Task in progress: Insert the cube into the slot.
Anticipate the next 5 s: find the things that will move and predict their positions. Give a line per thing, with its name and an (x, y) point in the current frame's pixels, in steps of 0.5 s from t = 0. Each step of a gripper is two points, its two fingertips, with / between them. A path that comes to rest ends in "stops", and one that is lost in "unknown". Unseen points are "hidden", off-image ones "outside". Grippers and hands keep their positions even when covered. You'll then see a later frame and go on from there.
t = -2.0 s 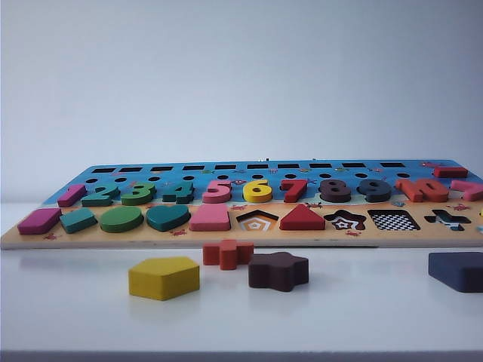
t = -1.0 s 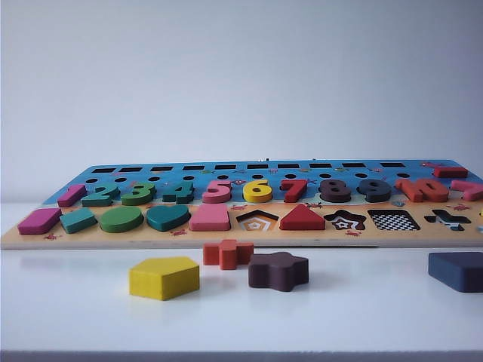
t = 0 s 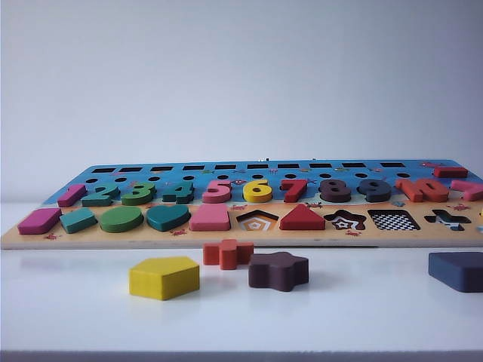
robot's right gripper: outside (447, 127)/(447, 127) (460, 176)/outside (474, 187)/outside (464, 146)/outside (450, 201)/outside (421, 228)/outside (424, 253)/outside (436, 264)/outside (448, 265)/outside (431, 268)/outside

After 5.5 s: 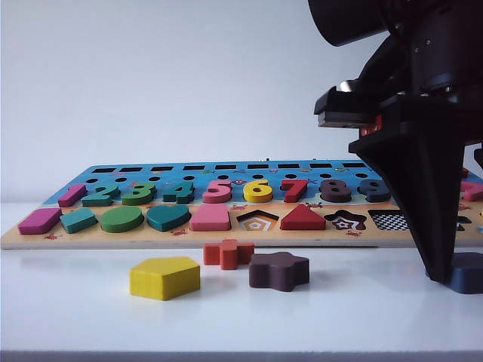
dark blue square block: (466, 272) (472, 271) (425, 218) (410, 182) (404, 151) (404, 181) (405, 208) (403, 212) (401, 212) (399, 209) (398, 209)
robot's right gripper: (437, 289)/outside (454, 288)/outside (392, 223)/(437, 226) (360, 159)/(394, 163) (382, 161)/(417, 166) (383, 189)/(418, 197) (383, 214)/(417, 221) (378, 215)/(412, 222) stops

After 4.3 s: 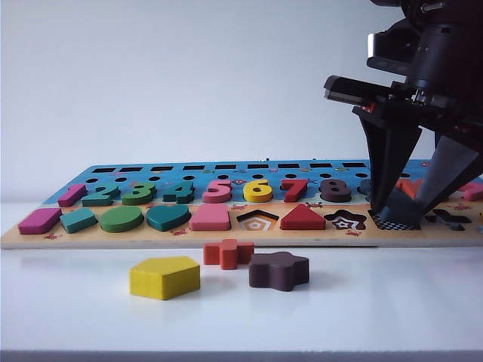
robot's right gripper: (378, 216)/(412, 222) (378, 216)/(411, 222) (376, 216)/(410, 222) (376, 216)/(410, 222) (374, 222)/(410, 229) (364, 219)/(414, 229) (365, 218)/(418, 228) (364, 211)/(417, 222) (368, 210)/(420, 220) (393, 209)/(447, 216) (390, 189)/(435, 197)

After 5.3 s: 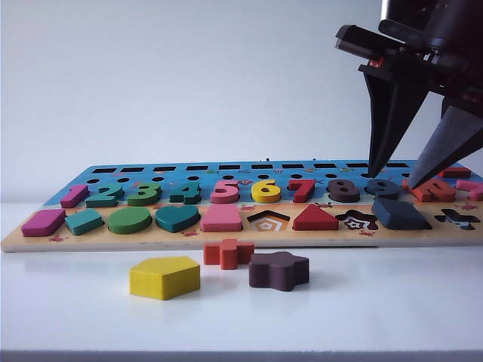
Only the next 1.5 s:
robot's right gripper: (371, 180)/(406, 191) (353, 178)/(360, 181) (358, 201)/(359, 201) (364, 208)/(364, 208)

